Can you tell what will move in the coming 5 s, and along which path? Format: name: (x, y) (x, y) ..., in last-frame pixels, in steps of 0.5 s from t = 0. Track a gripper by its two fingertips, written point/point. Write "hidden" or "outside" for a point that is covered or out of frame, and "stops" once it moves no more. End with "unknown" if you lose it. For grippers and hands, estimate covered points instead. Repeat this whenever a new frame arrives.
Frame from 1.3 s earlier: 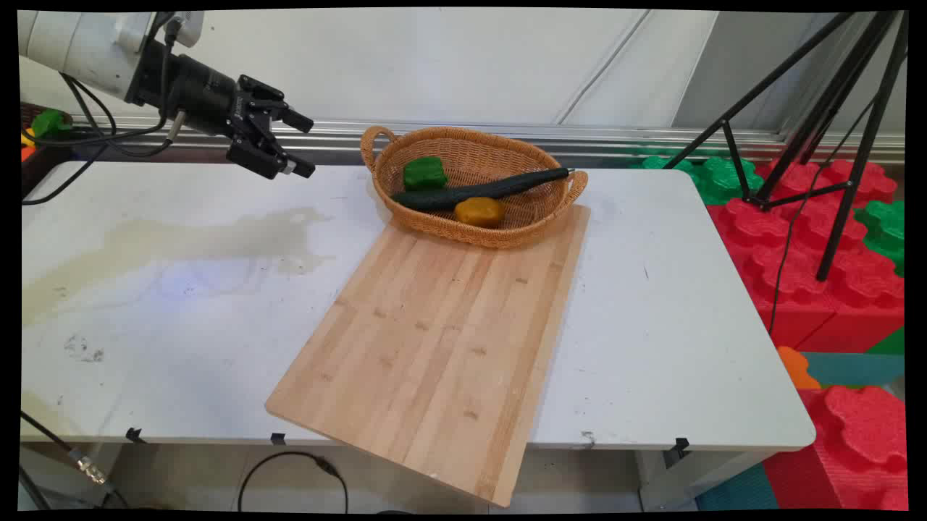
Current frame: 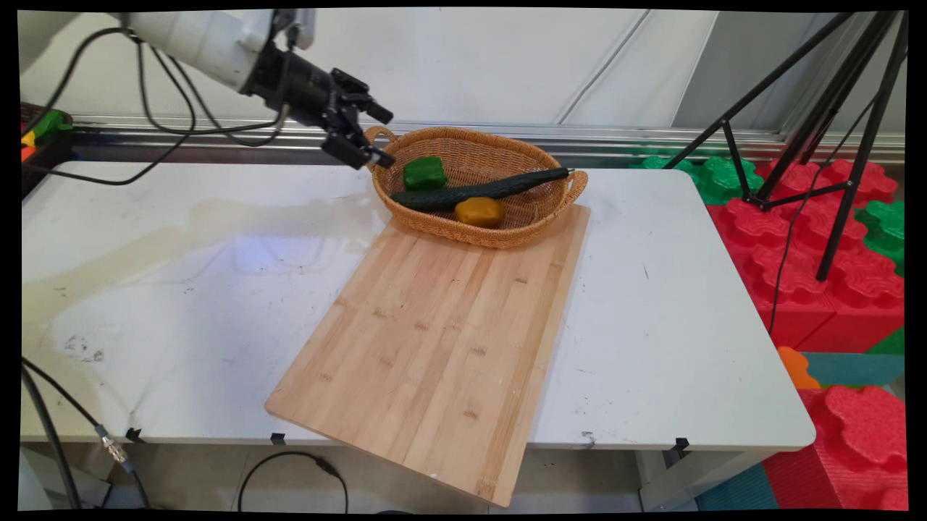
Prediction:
long dark green cucumber: (479, 191) (479, 191) (479, 191) (479, 191) (479, 191) (479, 191) (479, 189) (479, 186) (476, 172) (470, 153) (460, 136)
black robot gripper: (392, 162)/(391, 117) (431, 167)/(428, 124) (454, 176)/(453, 136) (477, 185)/(477, 148) (497, 192)/(498, 157) (507, 195)/(507, 161) (513, 192)/(511, 168) (516, 187)/(513, 170) (513, 171)/(509, 155) (504, 148)/(499, 131) (487, 129)/(484, 112)

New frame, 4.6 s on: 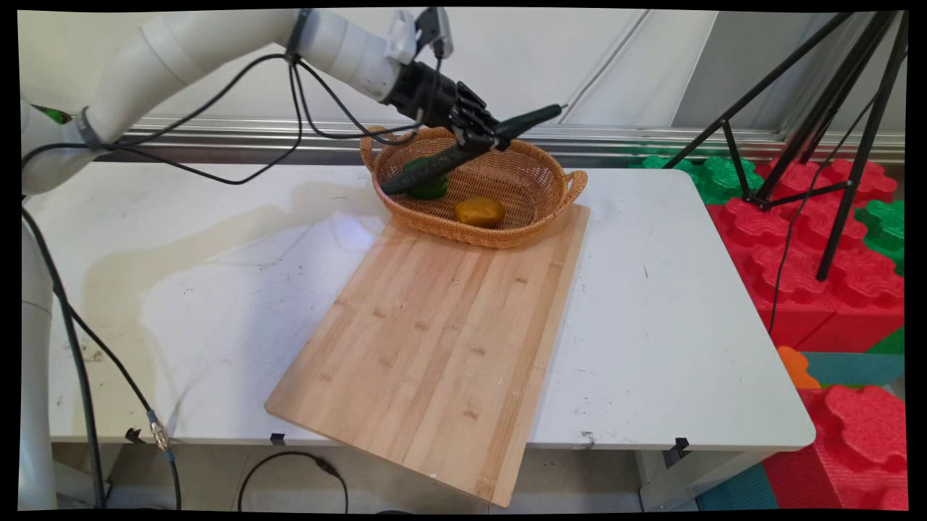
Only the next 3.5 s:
long dark green cucumber: (469, 149) (457, 133) (424, 127) (391, 160) (369, 213) (387, 236) (404, 260) (420, 282)
black robot gripper: (501, 143)/(497, 126) (484, 126)/(481, 108) (458, 124)/(456, 104) (426, 156)/(423, 133) (408, 214)/(406, 191) (426, 242)/(425, 219) (444, 269)/(444, 247) (461, 295)/(462, 274)

